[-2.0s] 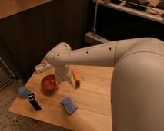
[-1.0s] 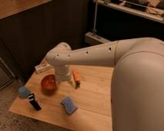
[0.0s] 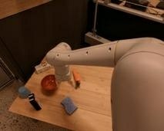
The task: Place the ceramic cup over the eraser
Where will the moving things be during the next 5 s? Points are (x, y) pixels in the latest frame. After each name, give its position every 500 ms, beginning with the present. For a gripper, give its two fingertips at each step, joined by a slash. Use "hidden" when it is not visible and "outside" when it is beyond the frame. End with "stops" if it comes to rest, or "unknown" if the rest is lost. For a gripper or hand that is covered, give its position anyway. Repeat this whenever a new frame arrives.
robot's right gripper: (56, 86)/(72, 85) (56, 86)/(72, 85) (56, 86)/(72, 85) (56, 86)/(72, 85) (54, 85)/(70, 83) (45, 77)/(60, 73) (29, 79)/(44, 73) (19, 83)/(35, 76) (15, 87)/(31, 80) (14, 92)/(29, 84) (12, 95)/(27, 86)

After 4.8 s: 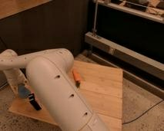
blue ceramic cup: (24, 92) (24, 92) (24, 93) (24, 93) (24, 92) (23, 88) (22, 84) (24, 86) (27, 89) (28, 94) (28, 98)
robot's right gripper: (13, 94)/(28, 85) (12, 96)/(26, 86) (11, 97)/(25, 88) (17, 94)/(22, 90) (19, 90)/(20, 89) (18, 86)/(20, 85) (20, 82)/(21, 81) (23, 81)/(24, 80) (25, 85)/(27, 84) (26, 91)/(27, 90) (25, 95)/(26, 94)

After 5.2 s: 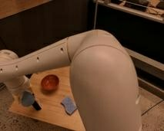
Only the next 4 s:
blue ceramic cup: (28, 99) (30, 96) (32, 97) (33, 97) (35, 97) (36, 96) (32, 100) stops
robot's right gripper: (25, 95)/(26, 94) (27, 93)/(28, 92) (28, 93)/(29, 92) (29, 95)/(32, 91) (24, 100)/(39, 87) (22, 101)/(40, 86) (22, 100)/(40, 86) (23, 98)/(41, 84) (23, 84)/(43, 73)

